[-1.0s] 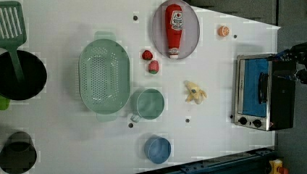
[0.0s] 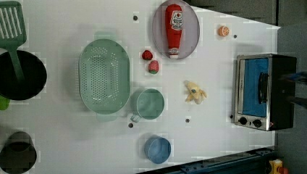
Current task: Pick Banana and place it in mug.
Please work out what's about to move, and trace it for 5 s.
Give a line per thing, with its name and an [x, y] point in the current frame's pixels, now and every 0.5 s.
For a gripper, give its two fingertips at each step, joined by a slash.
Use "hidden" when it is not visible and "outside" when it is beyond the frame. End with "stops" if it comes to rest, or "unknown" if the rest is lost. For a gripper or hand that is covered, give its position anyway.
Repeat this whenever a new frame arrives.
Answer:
peeled toy banana: [195, 92] [195, 92] [195, 92] [195, 92] [196, 90] [205, 84] [230, 89] [234, 92] [232, 95] [218, 98] [186, 100]
black robot gripper: [280, 78]/[286, 99] [241, 85]/[246, 95] [203, 92]/[207, 92] [189, 92]/[192, 91] [188, 94]/[191, 93] [200, 89]/[202, 89] [223, 94]/[226, 94] [227, 98]/[229, 98] [224, 102]/[226, 101] [210, 104]/[213, 103] [178, 105]/[181, 104]

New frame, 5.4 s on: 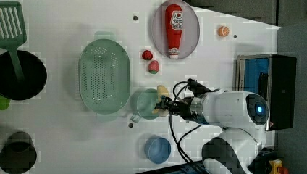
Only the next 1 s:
peeled toy banana: [162, 101] [150, 103] [148, 102]
black robot gripper: [155, 106]/[158, 104] [149, 101]/[151, 100] [157, 97]/[161, 96]

